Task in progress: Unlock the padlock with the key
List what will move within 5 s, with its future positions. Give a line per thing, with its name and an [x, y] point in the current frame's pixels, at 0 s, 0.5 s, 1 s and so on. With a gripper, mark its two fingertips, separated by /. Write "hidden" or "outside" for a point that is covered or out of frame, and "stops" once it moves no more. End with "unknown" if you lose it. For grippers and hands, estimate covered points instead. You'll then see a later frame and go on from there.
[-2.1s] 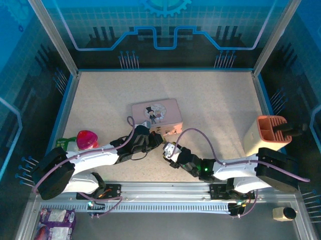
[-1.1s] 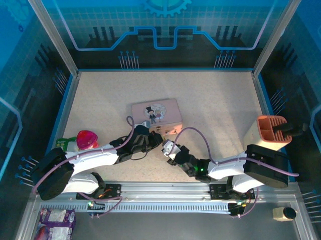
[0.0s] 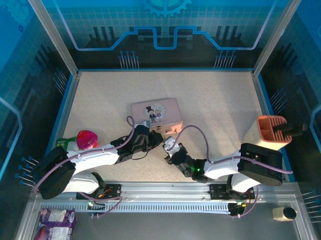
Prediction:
robot's left gripper: [162, 138]/[163, 138] [162, 139]/[162, 139] [159, 141]/[163, 139] [155, 140]/[161, 137] [144, 139]/[152, 136] [132, 136]/[141, 133] [127, 134]/[136, 130] [130, 133]/[138, 129] [132, 131]/[140, 128] [133, 132]/[141, 128] [138, 133]/[146, 130]
robot's right gripper: [167, 143]/[167, 143] [167, 145]/[167, 145] [167, 147]/[167, 146] [168, 149]/[168, 149] [169, 151]/[169, 151] [168, 150]/[172, 149] [165, 139]/[170, 137] [162, 142]/[166, 140] [163, 141]/[163, 141] [165, 140]/[166, 140] [169, 139]/[169, 139]

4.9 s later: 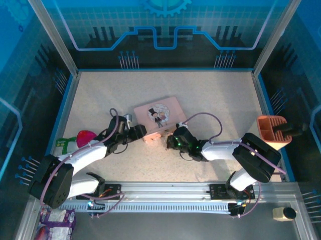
brass padlock: [167, 142] [169, 139] [170, 137] [173, 134] [175, 131] [179, 130] [186, 125] [195, 129] [202, 146] [203, 155] [202, 156]
small metal key: [167, 149] [168, 146] [166, 143] [168, 139] [171, 134] [174, 133] [182, 132] [195, 140] [204, 155] [205, 163] [204, 165]
robot's left gripper: [137, 133]/[146, 130] [140, 134]/[149, 130] [145, 133]/[153, 130] [148, 135]/[156, 132] [148, 135]/[157, 131] [148, 135]/[157, 131] [143, 131]/[153, 128] [126, 124]/[137, 122] [124, 125]/[135, 123] stops
robot's right gripper: [169, 139]/[169, 139] [169, 137]/[170, 137] [171, 134]/[171, 134] [173, 130]/[174, 130] [177, 126]/[177, 127] [181, 126]/[181, 126] [187, 123]/[187, 123] [196, 130]/[196, 130] [204, 146]/[205, 146] [204, 153]/[204, 153] [203, 154]/[203, 154]

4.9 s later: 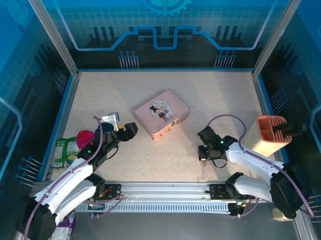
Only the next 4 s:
robot's left gripper: [124, 126]/[135, 124] [124, 127]/[135, 124] [124, 127]/[135, 125] [117, 110]/[135, 108] [109, 108]/[129, 109] [107, 109]/[125, 111] [102, 112]/[119, 112] stops
robot's right gripper: [204, 154]/[204, 154] [201, 155]/[203, 155] [199, 152]/[206, 152] [198, 125]/[211, 121] [201, 117]/[217, 111] [205, 116]/[221, 112] [209, 113]/[226, 110] stops

